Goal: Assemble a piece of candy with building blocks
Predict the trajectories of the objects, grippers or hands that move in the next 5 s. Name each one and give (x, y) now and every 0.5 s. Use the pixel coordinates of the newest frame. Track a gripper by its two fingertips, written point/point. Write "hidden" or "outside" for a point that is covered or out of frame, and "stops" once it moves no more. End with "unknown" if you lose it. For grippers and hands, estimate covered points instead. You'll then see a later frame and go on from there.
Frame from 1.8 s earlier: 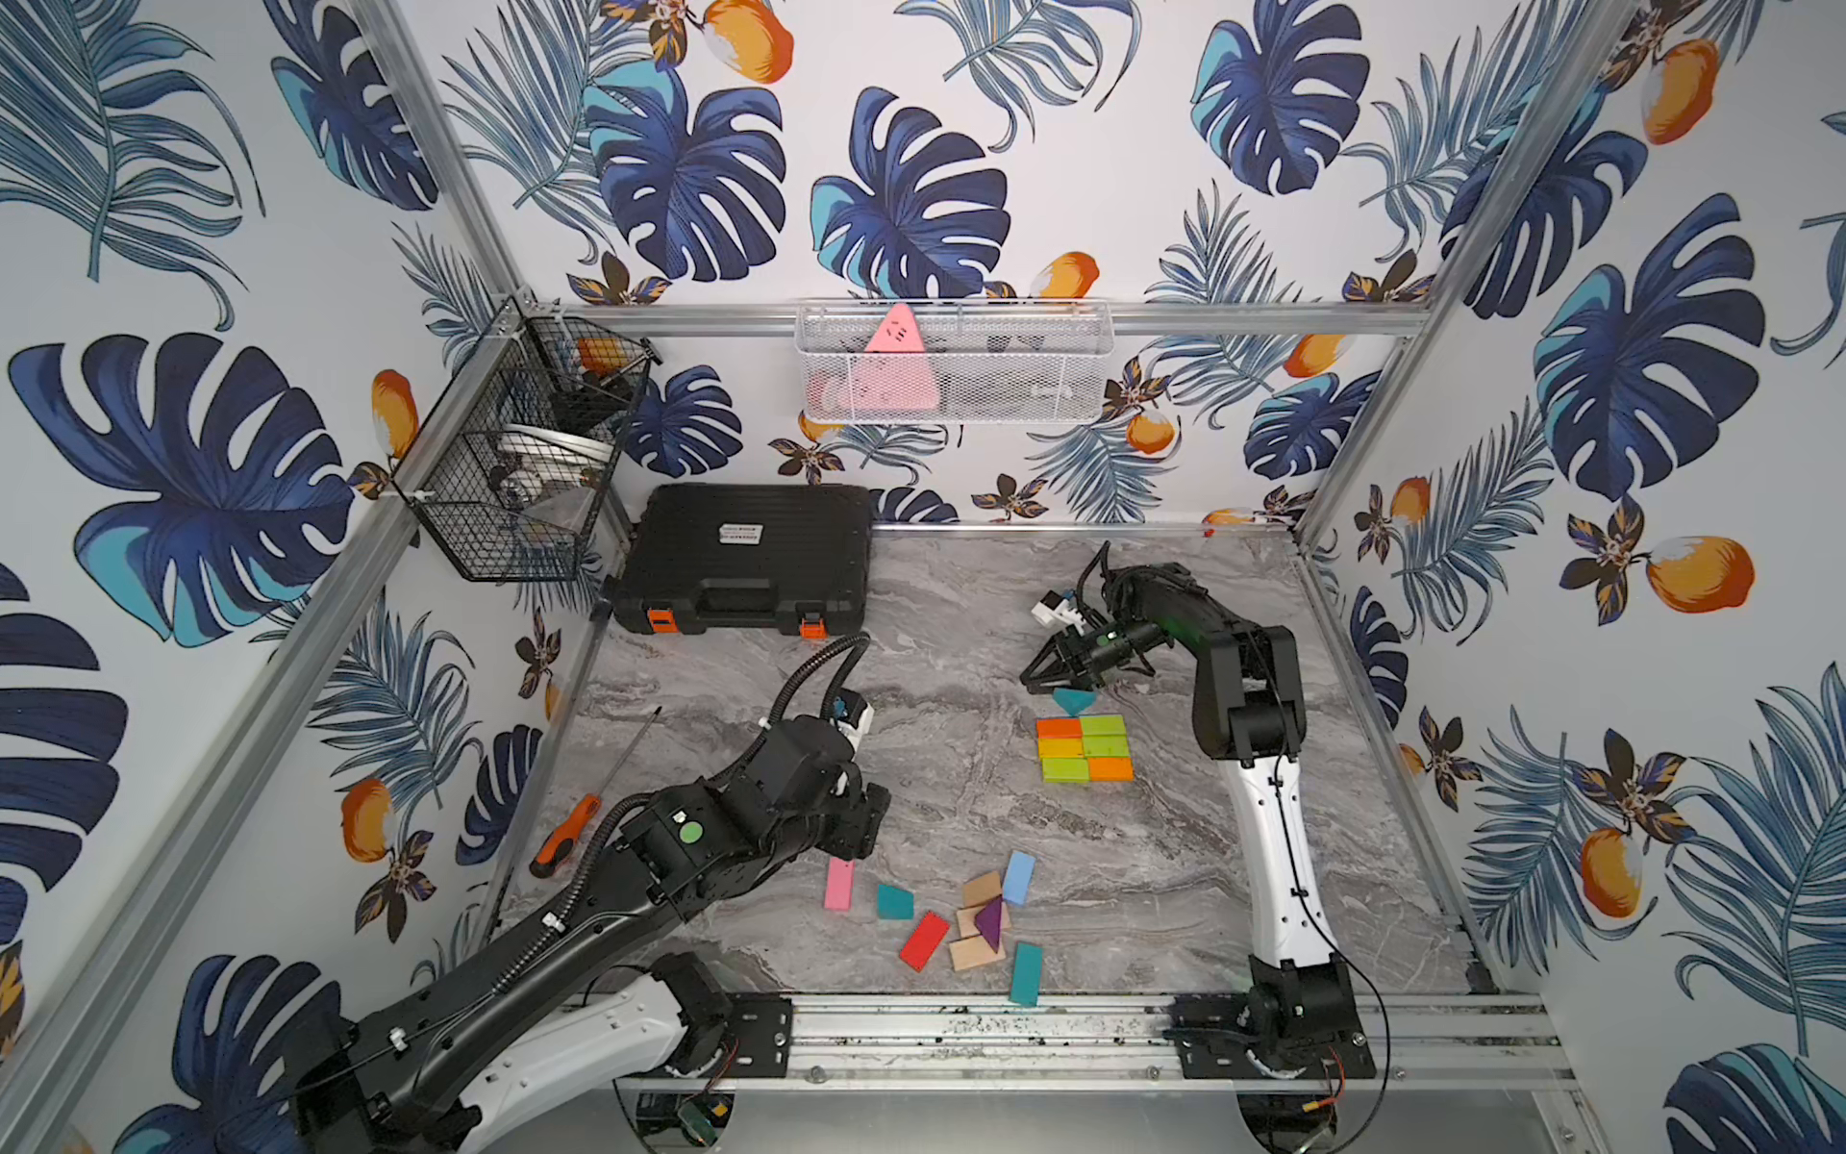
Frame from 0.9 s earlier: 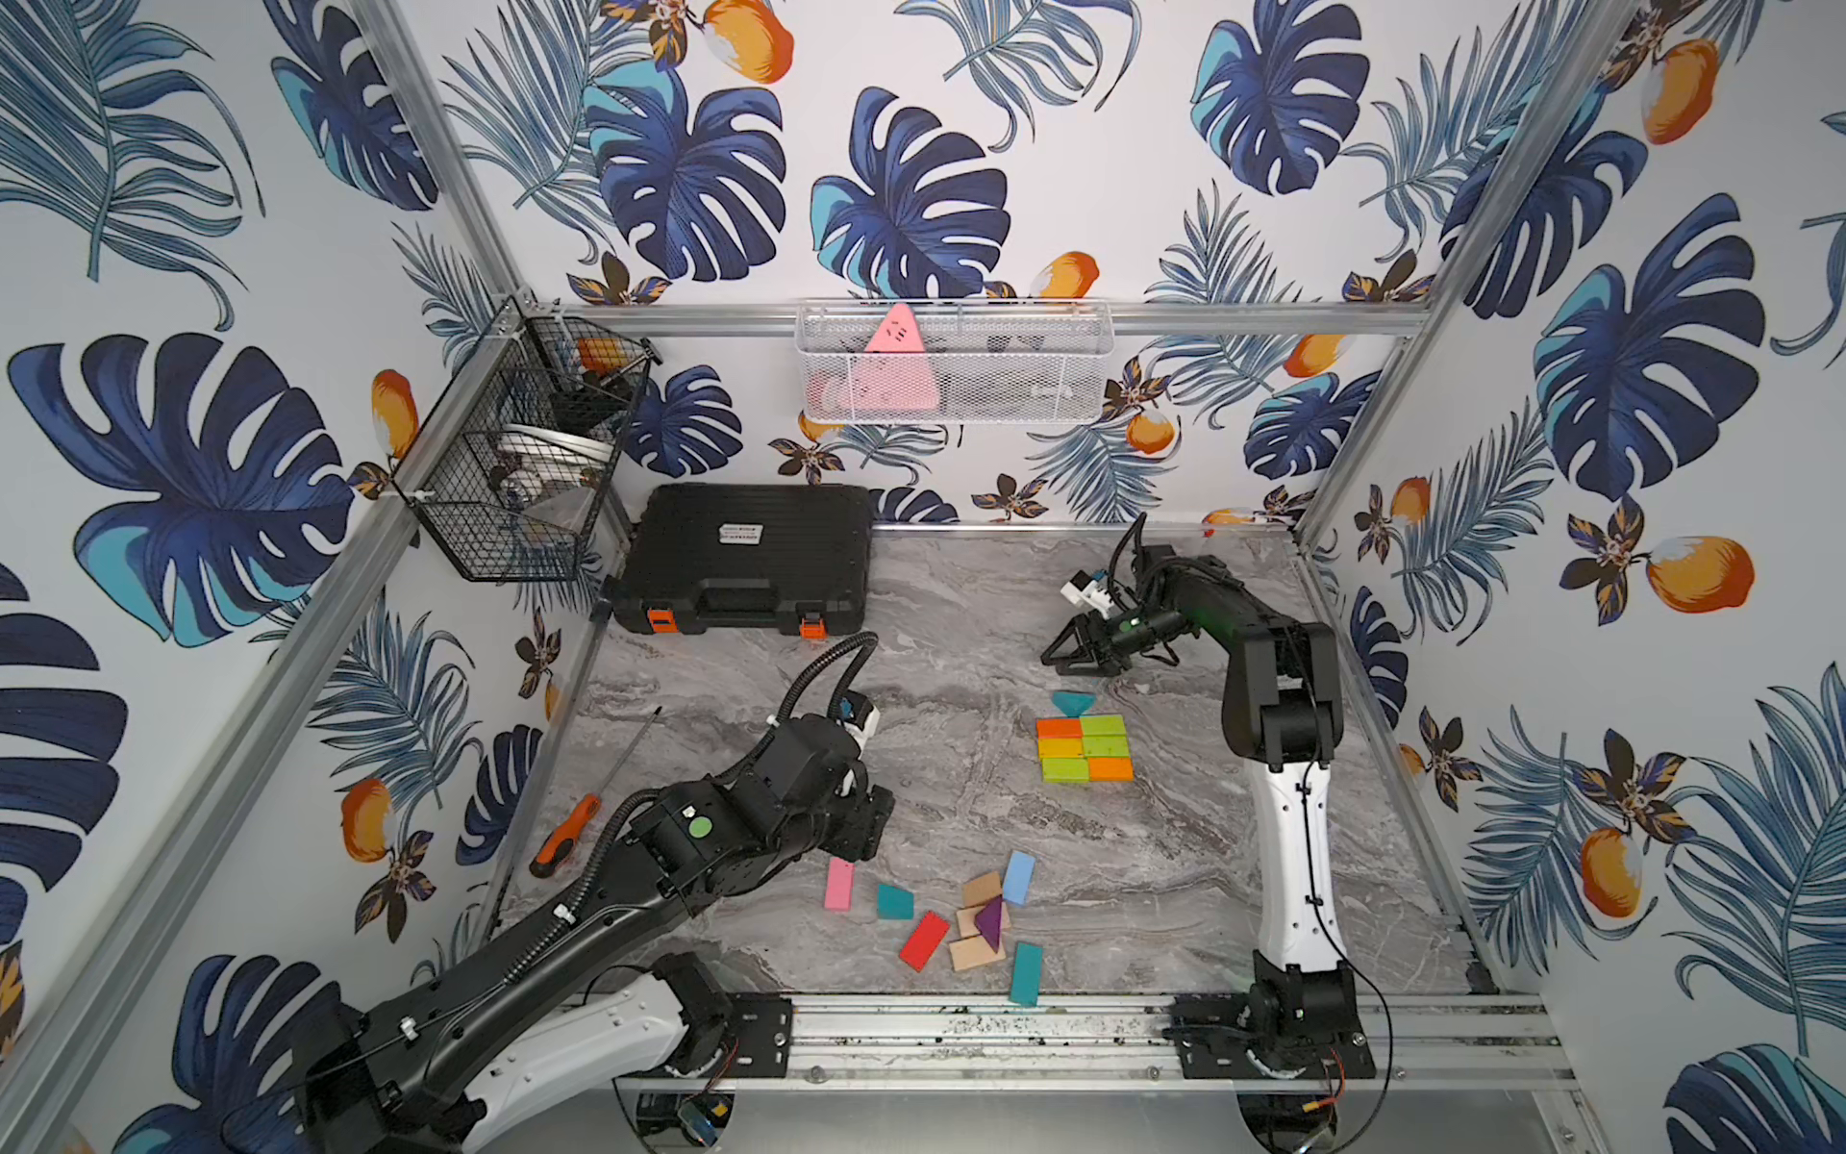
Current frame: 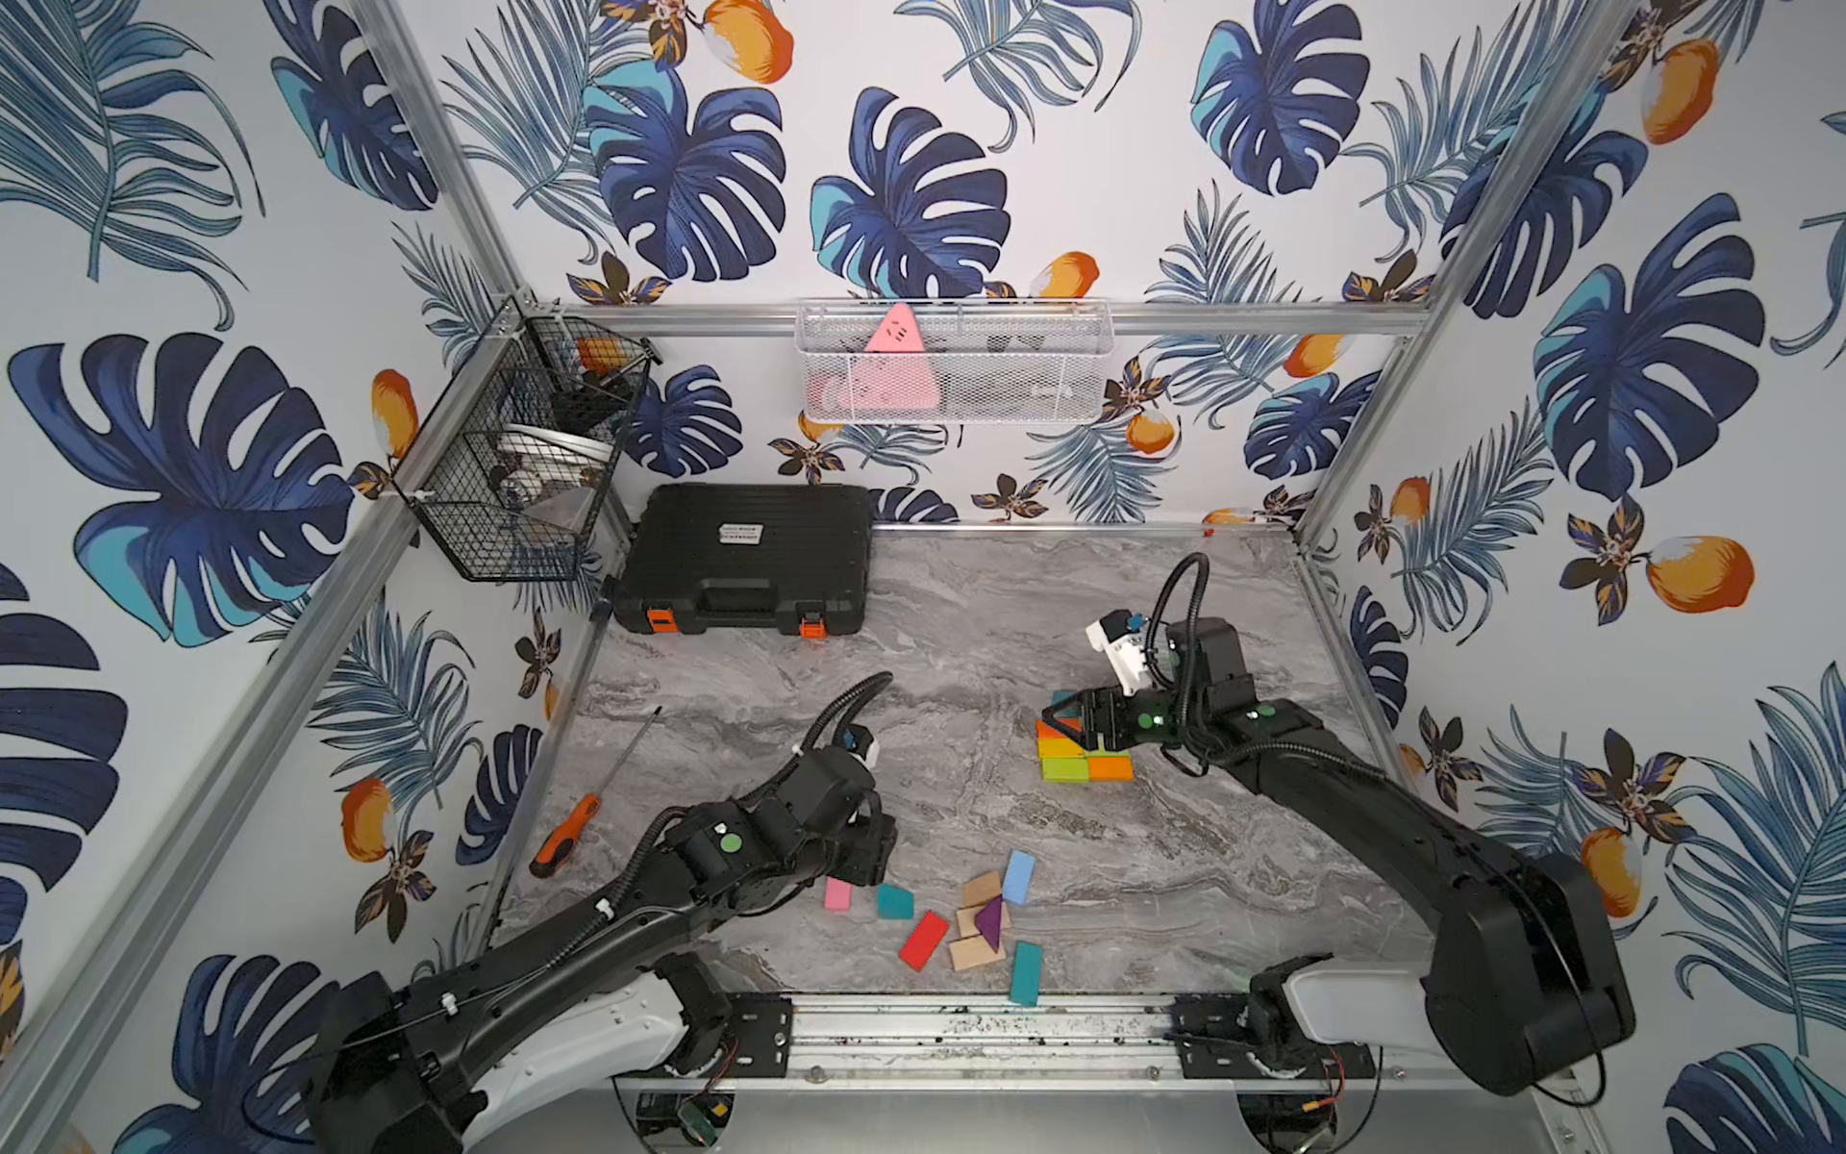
teal triangular block: (894, 900) hidden hidden (894, 900) hidden hidden hidden hidden (1064, 815) (1076, 829) (1079, 822)
robot's left gripper: (847, 822)/(896, 837) (860, 882)/(905, 898) (876, 889)/(892, 895) (898, 862)/(900, 863) (857, 770)/(889, 776) (775, 752)/(817, 759) (761, 758)/(806, 767) (760, 758)/(805, 768) (768, 761)/(814, 772) stops
robot's right gripper: (1043, 714)/(1072, 707) (1046, 765)/(1078, 754) (1041, 766)/(1073, 755) (1041, 767)/(1073, 756) (963, 824)/(1006, 801) (870, 889)/(927, 866) (873, 904)/(910, 889) (894, 833)/(914, 827) (1059, 795)/(1074, 803) (1073, 813)/(1084, 826) (1079, 806)/(1090, 824)

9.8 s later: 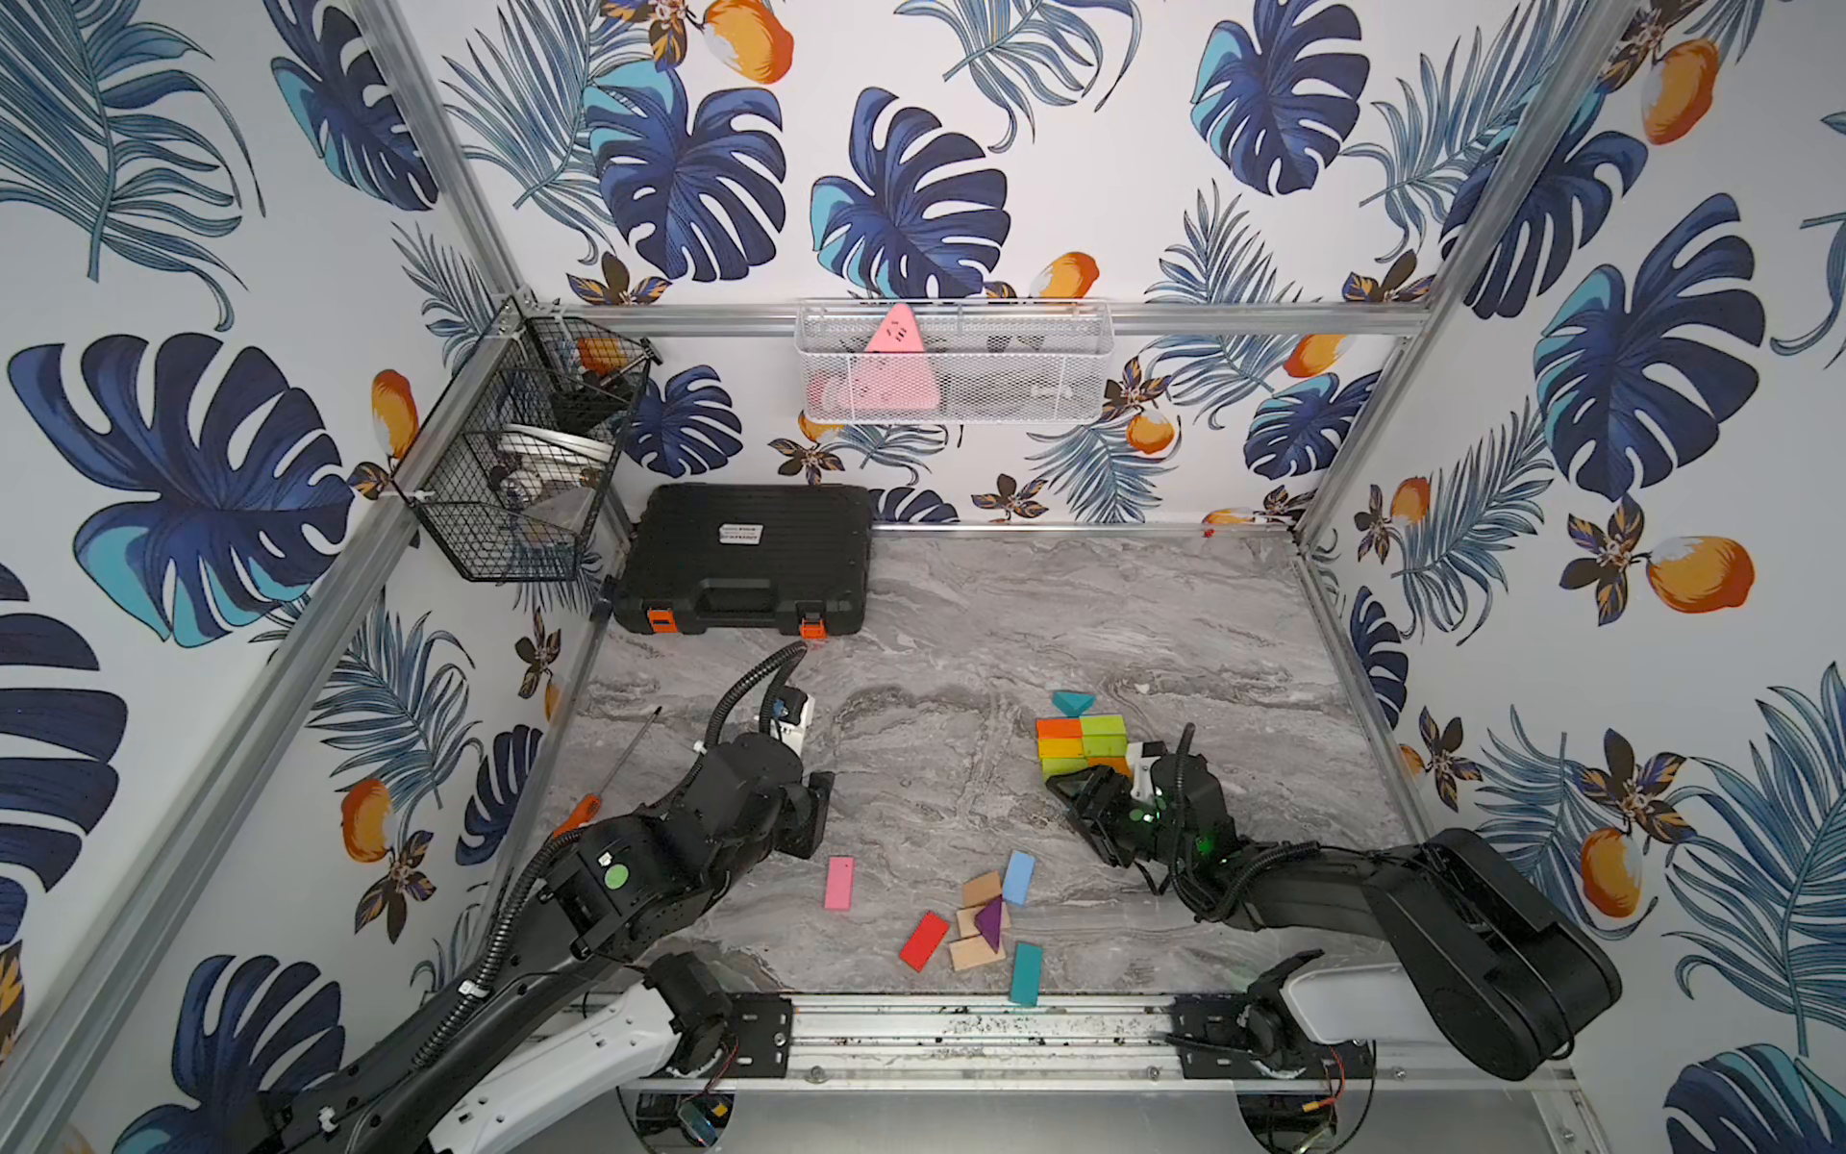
teal rectangular block: (1027, 972) (1027, 972) (1027, 972) (1027, 972) (1027, 972) (1036, 975) (1045, 975) (1022, 902) (961, 795) (916, 756) (901, 764)
robot's right gripper: (1050, 785)/(1070, 818) (1058, 789)/(1085, 822) (1030, 885)/(1076, 898) (1008, 937)/(1057, 938) (1013, 955)/(1060, 953) (1017, 970)/(1058, 964) (1035, 969)/(1061, 964) (1013, 916)/(1037, 915) (948, 774)/(969, 772) (878, 742)/(891, 729) (884, 774)/(889, 756)

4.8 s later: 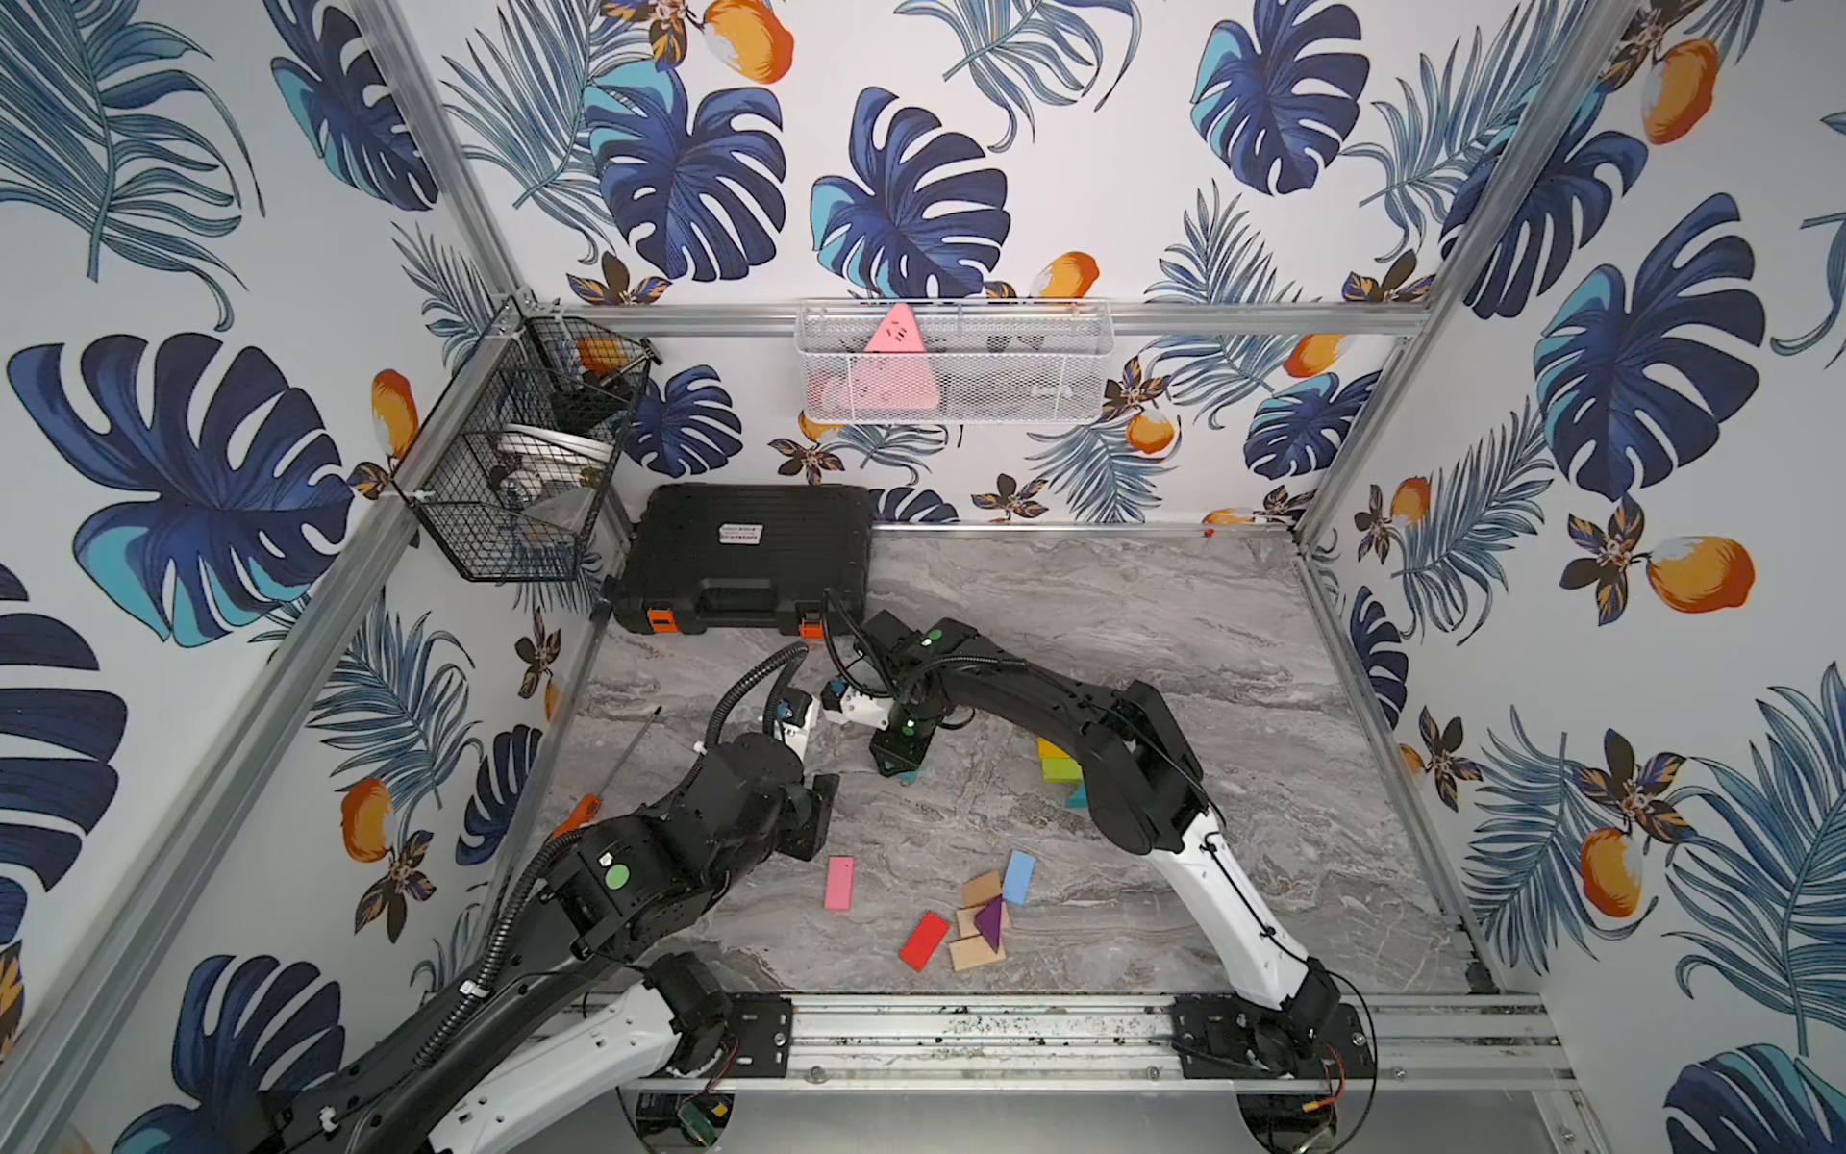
pink rectangular block: (839, 883) (839, 883) (839, 883) (839, 883) (839, 883) hidden hidden hidden hidden (957, 762) (944, 763)
robot's left gripper: (791, 766)/(837, 781) (791, 767)/(838, 782) (792, 767)/(840, 782) (825, 828)/(876, 838) (822, 868)/(869, 873) (847, 880)/(875, 886) (909, 809)/(927, 816) (956, 707)/(970, 723) (985, 734)/(989, 753) (968, 760)/(967, 778) (960, 762)/(959, 780)
robot's right gripper: (884, 771)/(891, 754) (886, 778)/(889, 759) (890, 771)/(901, 734) (980, 764)/(1011, 729) (1031, 793)/(1071, 763) (1032, 783)/(1075, 756) (1058, 788)/(1104, 768) (1085, 791)/(1132, 777) stops

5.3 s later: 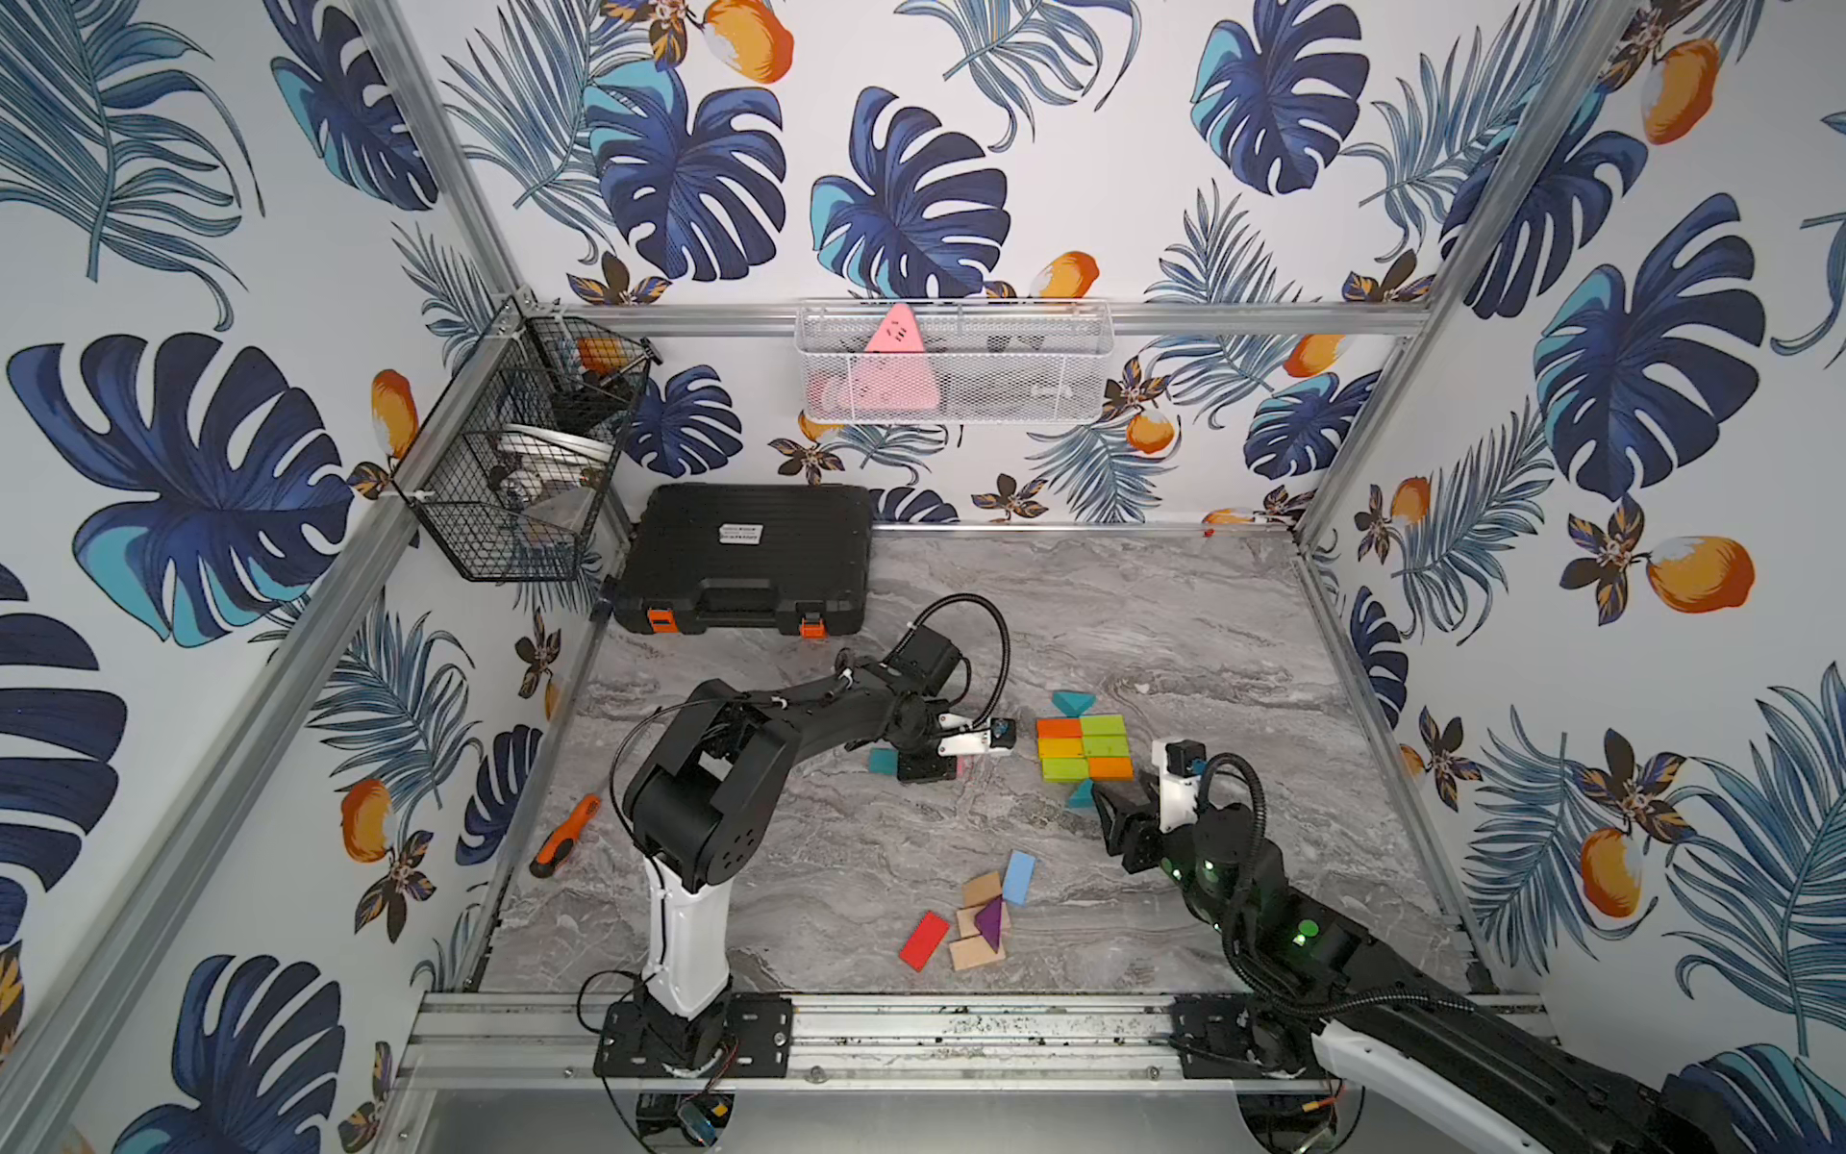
robot's left gripper: (950, 756)/(950, 774) (945, 752)/(945, 771) (944, 753)/(944, 771) (938, 739)/(938, 779) (944, 673)/(952, 723) (837, 686)/(884, 723) (809, 753)/(862, 772) (807, 756)/(860, 775) (808, 757)/(861, 777) (803, 756)/(856, 774) (769, 747)/(826, 761)
robot's right gripper: (1095, 787)/(1139, 776) (1092, 786)/(1136, 775) (1091, 785)/(1137, 774) (1091, 786)/(1137, 775) (1091, 785)/(1139, 774) (1075, 756)/(1125, 747) (1016, 857)/(1066, 851) (1006, 862)/(1054, 861) (1002, 881)/(1037, 876) (1010, 875)/(1031, 868) (945, 793)/(960, 778)

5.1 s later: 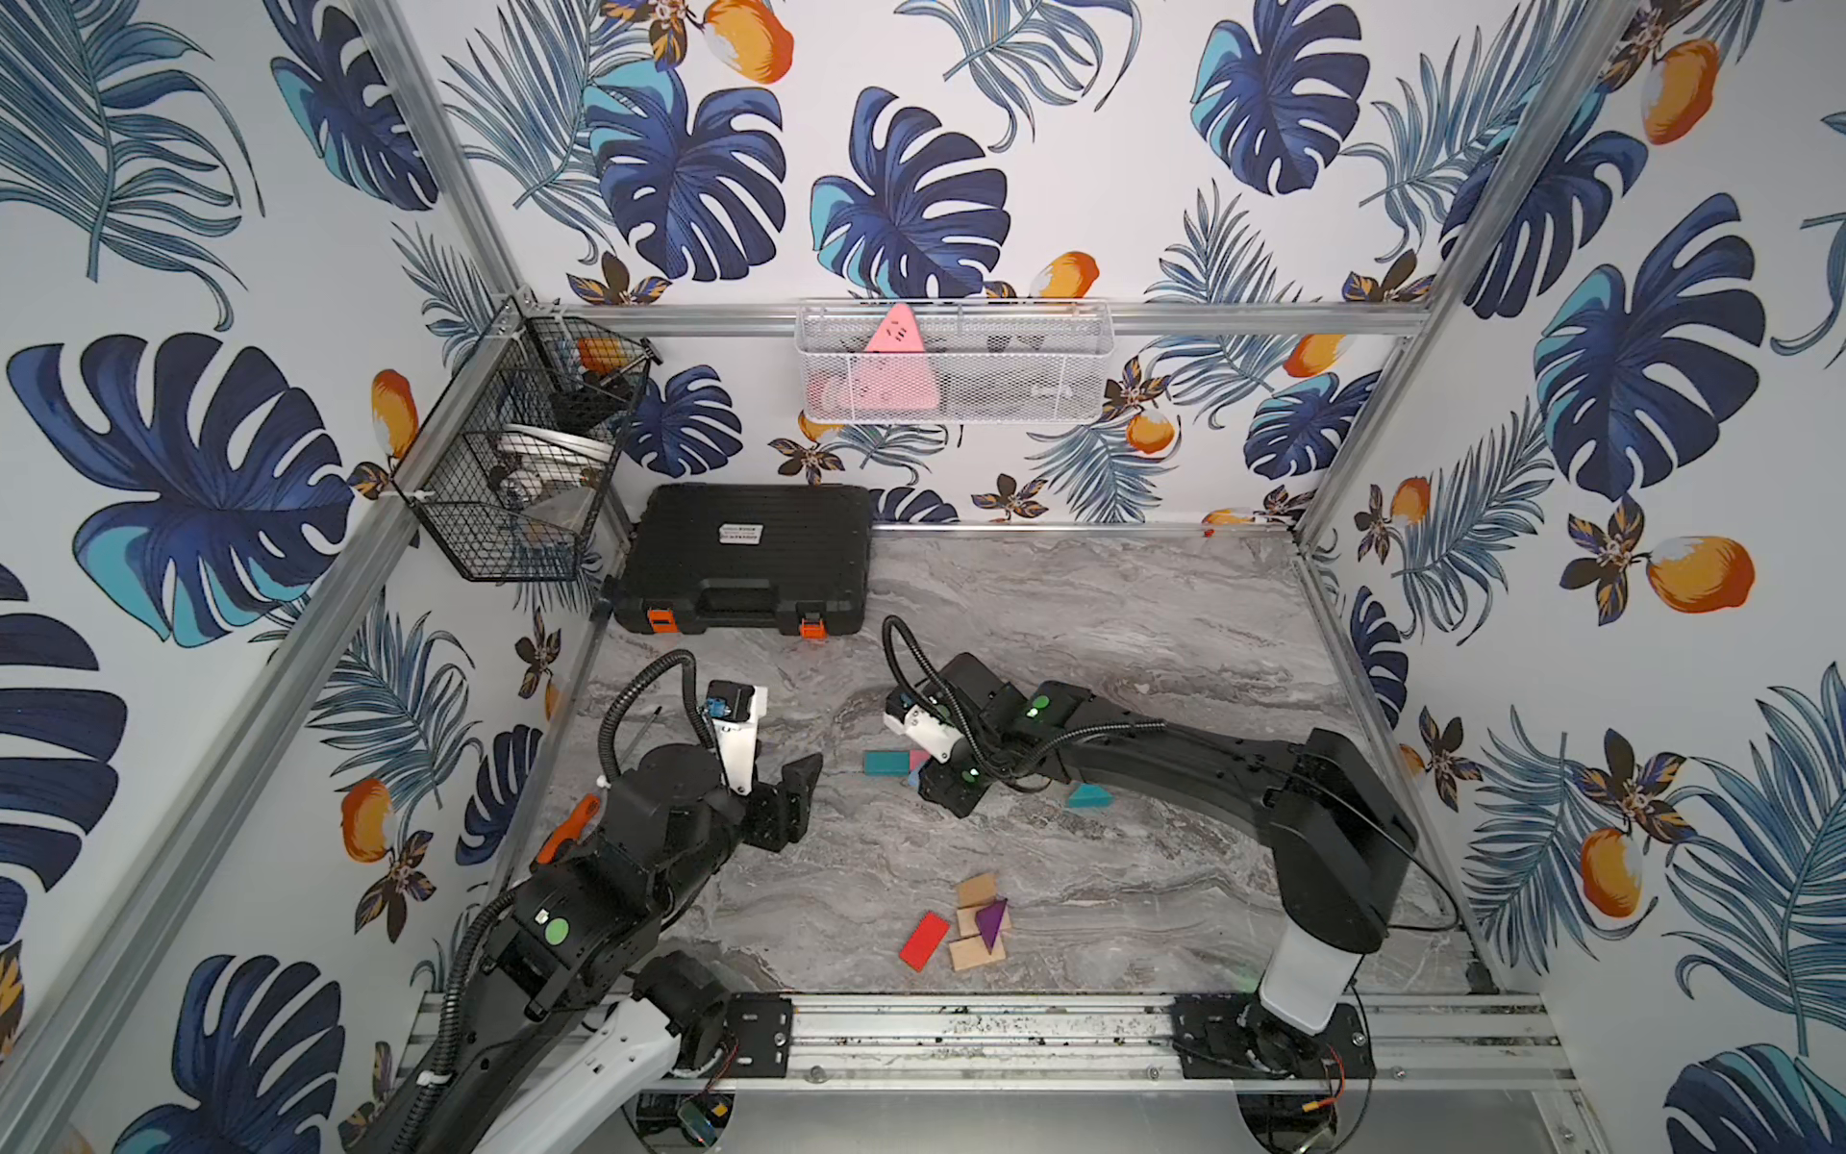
robot's right gripper: (923, 792)/(936, 776) (880, 810)/(886, 792) (881, 814)/(885, 794) (879, 811)/(881, 791) (877, 806)/(878, 786) (886, 798)/(887, 777) (884, 803)/(886, 776) (881, 808)/(883, 768) (938, 926)/(928, 866) (937, 969)/(922, 910) (926, 967)/(913, 918)

